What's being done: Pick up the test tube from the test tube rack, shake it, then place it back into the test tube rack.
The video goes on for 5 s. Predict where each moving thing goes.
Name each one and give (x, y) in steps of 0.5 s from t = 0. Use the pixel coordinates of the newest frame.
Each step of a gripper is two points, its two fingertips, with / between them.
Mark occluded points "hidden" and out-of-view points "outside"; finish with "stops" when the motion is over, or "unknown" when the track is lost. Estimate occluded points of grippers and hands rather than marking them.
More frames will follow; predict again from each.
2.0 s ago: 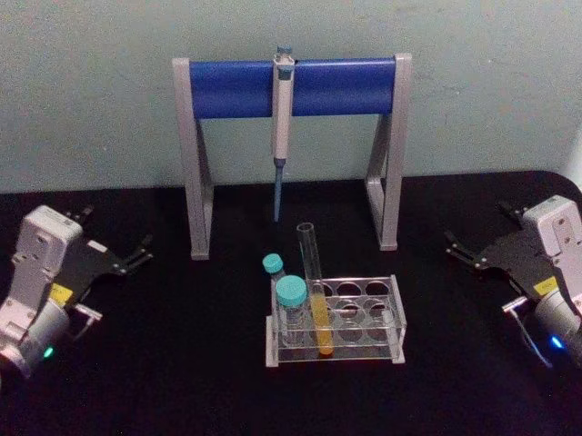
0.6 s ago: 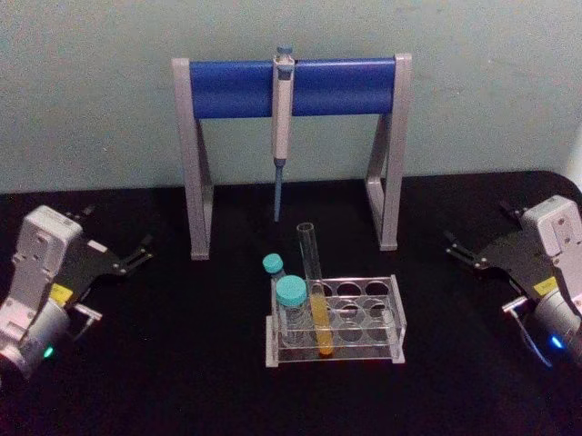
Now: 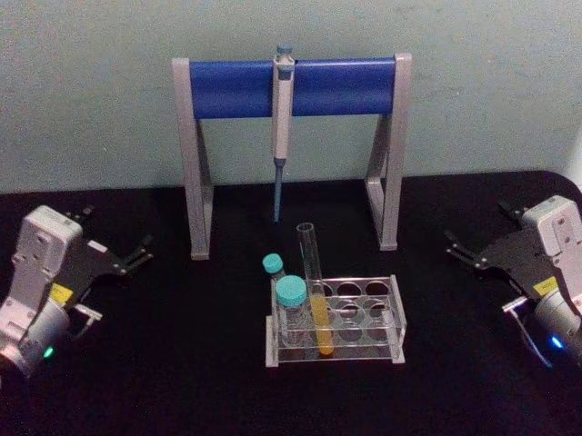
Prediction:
robot's right gripper: (451, 233)/(503, 204) (452, 233)/(504, 204) (445, 262)/(497, 233) (396, 297)/(441, 261) (333, 288)/(375, 250) (295, 274)/(336, 240) (288, 272)/(329, 239) (286, 272)/(327, 239) (289, 269)/(324, 241) (302, 260)/(314, 250) (304, 259)/(313, 251)

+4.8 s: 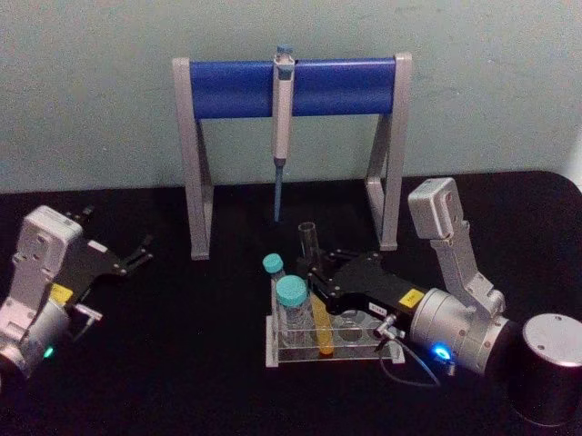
glass test tube with orange liquid: (316, 288) (318, 283) (330, 267) (338, 220) (346, 173) (358, 191) (370, 209) (367, 203) (361, 191) (354, 186) (344, 213)
robot's right gripper: (304, 259)/(313, 251) (306, 255)/(316, 247) (323, 239)/(334, 231) (336, 188)/(347, 179) (341, 143)/(352, 136) (341, 142)/(352, 135) (372, 174)/(383, 166) (325, 174)/(337, 166) (335, 151)/(347, 144) (361, 155)/(373, 148) (356, 204)/(367, 195)

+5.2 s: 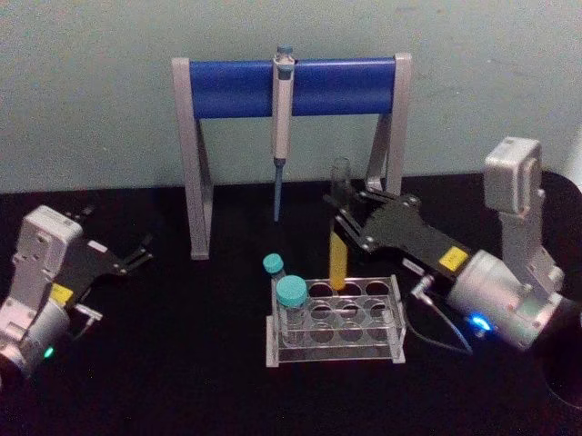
glass test tube with orange liquid: (339, 224) (337, 179) (358, 181) (354, 207) (341, 195) (347, 175) (347, 178) (343, 195) (335, 245) (335, 262) (332, 270)
robot's right gripper: (331, 196)/(342, 187) (332, 150)/(343, 143) (352, 152)/(364, 145) (371, 183)/(383, 175) (320, 166)/(331, 158) (341, 147)/(353, 140) (341, 150)/(353, 142) (336, 166)/(348, 157) (329, 219)/(339, 209) (329, 236)/(338, 226) (329, 240)/(338, 230)

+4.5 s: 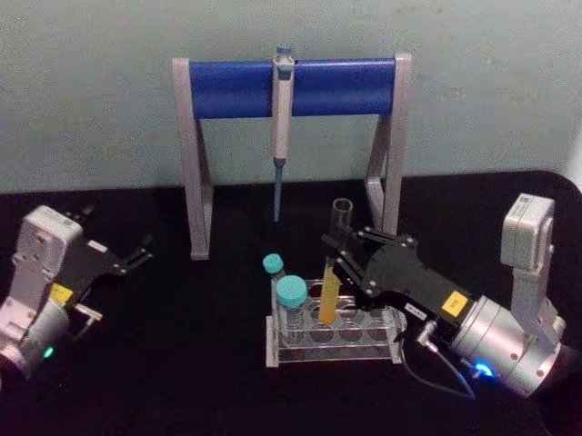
glass test tube with orange liquid: (335, 262) (332, 270) (330, 278) (328, 289) (326, 295) (323, 294) (318, 289) stops
robot's right gripper: (329, 236)/(338, 226) (329, 240)/(338, 230) (323, 252)/(333, 242) (320, 263)/(330, 254) (317, 272)/(327, 263) (318, 273)/(328, 263) (313, 278)/(330, 261) (303, 286)/(339, 252) (301, 288)/(342, 248) (346, 203)/(397, 166) (438, 227)/(498, 211)

